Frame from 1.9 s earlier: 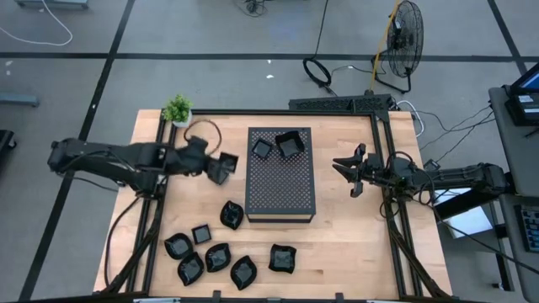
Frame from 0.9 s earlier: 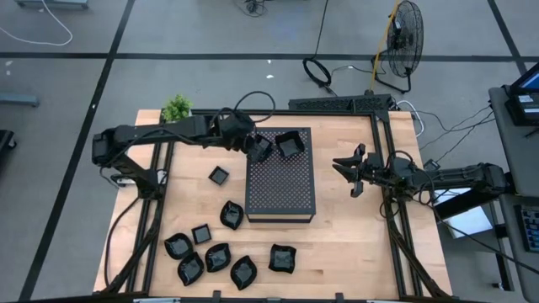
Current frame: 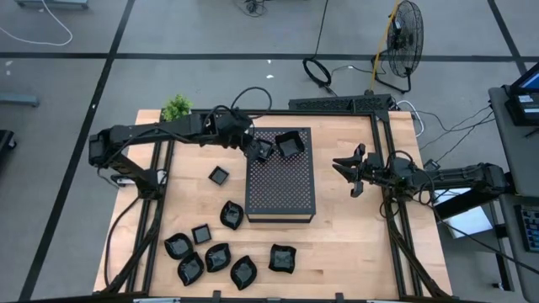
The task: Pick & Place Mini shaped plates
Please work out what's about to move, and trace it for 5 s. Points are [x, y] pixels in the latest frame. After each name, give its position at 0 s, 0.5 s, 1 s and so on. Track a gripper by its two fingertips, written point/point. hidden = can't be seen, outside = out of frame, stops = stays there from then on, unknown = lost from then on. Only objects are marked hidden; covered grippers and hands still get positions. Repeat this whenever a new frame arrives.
small black square dish: [219, 175] [219, 175] [219, 175] [219, 175] [219, 175] [219, 175] [219, 175] [219, 175] [220, 176] [221, 173] [222, 156]
robot's left gripper: [252, 137]/[255, 140] [250, 136]/[257, 141] [254, 140]/[259, 145] [258, 141]/[258, 141] [256, 144]/[257, 145] [253, 142]/[257, 146] [217, 152]/[224, 157] [210, 170]/[217, 173] [211, 171]/[217, 175] [214, 174]/[215, 174] [215, 157]/[216, 157]

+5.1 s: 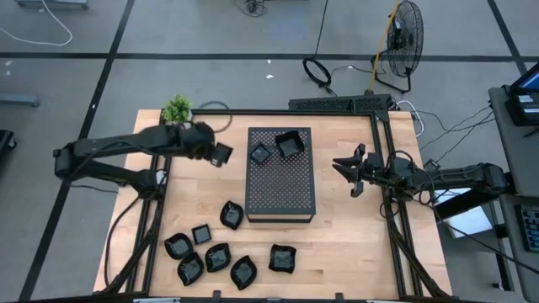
small black square dish: [222, 153] [245, 138] [258, 151] [258, 151] [258, 151] [258, 152] [261, 153] [265, 156] stops
robot's left gripper: [217, 149]/[217, 149] [239, 134]/[239, 134] [254, 146]/[254, 147] [254, 146]/[254, 146] [247, 135]/[251, 139] [232, 128]/[239, 133] [245, 140]/[251, 146] [248, 141]/[254, 147] [245, 147]/[251, 153] [206, 193]/[212, 200] [199, 224]/[205, 231]

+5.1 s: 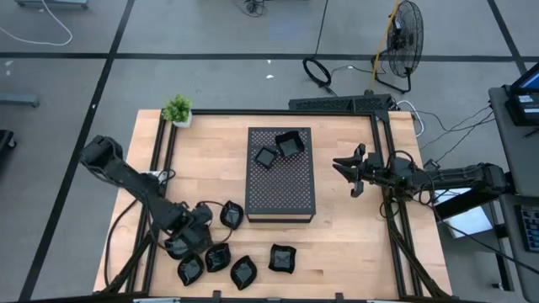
small black square dish: [201, 234] [201, 234] [201, 234] [201, 234] [201, 233] [202, 230] [202, 230] [203, 226] [227, 188] [251, 150] [265, 154]
robot's left gripper: [198, 225]/[203, 232] [198, 222]/[202, 229] [200, 226]/[202, 228] [199, 225]/[201, 228] [195, 218]/[195, 218] [189, 214]/[195, 220] [192, 217]/[195, 222] [196, 218]/[197, 218] [212, 182]/[212, 182] [245, 147]/[245, 147] [259, 149]/[259, 149]

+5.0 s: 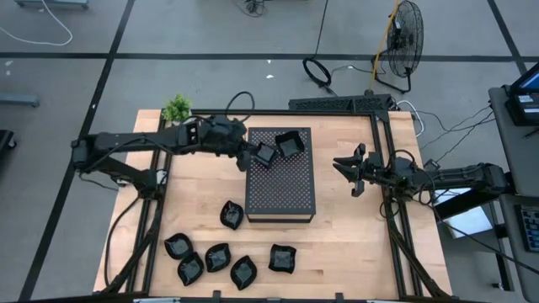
robot's left gripper: [259, 149]/[259, 149] [258, 148]/[258, 149] [262, 149]/[262, 150] [257, 138]/[258, 139] [230, 150]/[231, 158] [211, 161]/[217, 171] [209, 181]/[211, 192] stops
robot's right gripper: [333, 164]/[333, 160] [333, 164]/[333, 160] [333, 164]/[333, 160] [333, 164]/[333, 160] [333, 164]/[333, 160] [333, 164]/[334, 160] [340, 214]/[334, 203] [296, 267]/[295, 251] [282, 260]/[284, 248] [286, 248]/[289, 239] [288, 250]/[288, 248]

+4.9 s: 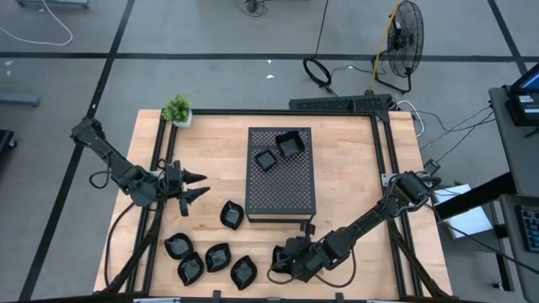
black wavy square dish: [285, 260] [283, 265] [277, 205] [284, 168] [288, 141] [284, 142] stops
robot's right gripper: [288, 251]/[289, 247] [287, 252]/[287, 251] [289, 196]/[289, 196] [299, 141]/[299, 141] [303, 138]/[303, 138] [297, 139]/[297, 139] [296, 141]/[297, 140] [298, 139]/[305, 136] [318, 177]/[321, 170] [335, 185]/[335, 180] [340, 186]/[340, 182]

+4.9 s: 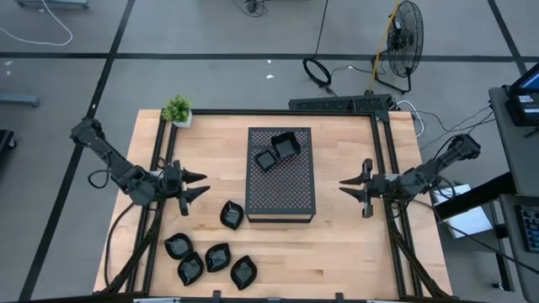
black leaf-shaped dish: [232, 215] [232, 215] [232, 215] [232, 215] [232, 215] [230, 217] [229, 216] [234, 200] [256, 192] [284, 194] [284, 193]
robot's left gripper: [208, 177]/[210, 187] [209, 174]/[212, 184] [214, 183]/[216, 192] [219, 206]/[222, 212] [218, 209]/[225, 212] [223, 211]/[227, 212] [223, 212]/[224, 212] [228, 198]/[228, 198] [258, 190]/[258, 190] [280, 187]/[280, 187] [278, 178]/[279, 180]
robot's right gripper: [340, 186]/[340, 182] [340, 194]/[339, 190] [339, 181]/[340, 176] [340, 174]/[341, 170] stops

